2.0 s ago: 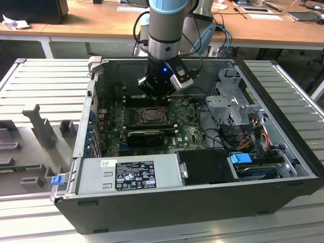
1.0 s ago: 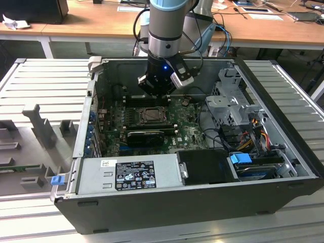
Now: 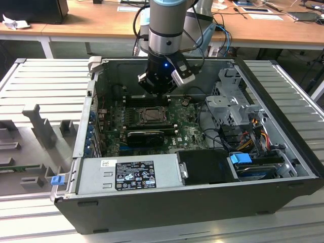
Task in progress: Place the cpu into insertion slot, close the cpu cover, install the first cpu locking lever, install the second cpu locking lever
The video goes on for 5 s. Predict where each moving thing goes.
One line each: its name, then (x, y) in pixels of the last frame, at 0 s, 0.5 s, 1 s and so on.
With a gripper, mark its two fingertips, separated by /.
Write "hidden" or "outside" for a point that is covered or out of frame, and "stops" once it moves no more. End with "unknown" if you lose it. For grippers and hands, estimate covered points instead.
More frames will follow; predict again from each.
gripper: (159, 102)/(158, 102) (159, 99)/(159, 99) (159, 100)/(159, 100) (159, 101)/(159, 101) (159, 102)/(159, 102) (160, 105)/(159, 105) (160, 108)/(160, 108) (160, 114)/(160, 114) (160, 116)/(159, 116) (155, 118)/(155, 118) (150, 119)/(150, 119)

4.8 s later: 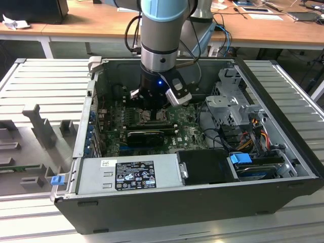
gripper: (152, 119)/(152, 119) (148, 121)/(147, 121) (147, 123)/(146, 123) (144, 123)/(144, 123) (141, 123)/(141, 123) (140, 123)/(140, 123) (139, 123)/(139, 123) (139, 122)/(139, 122) (139, 120)/(139, 120) (141, 111)/(141, 112) (149, 111)/(149, 111)

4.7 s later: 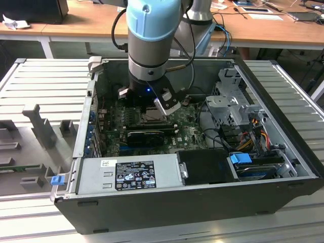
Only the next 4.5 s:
gripper: (144, 111)/(144, 111) (151, 111)/(150, 111) (151, 116)/(151, 116) (144, 118)/(144, 118) (144, 121)/(143, 121) (140, 123)/(140, 123) stops

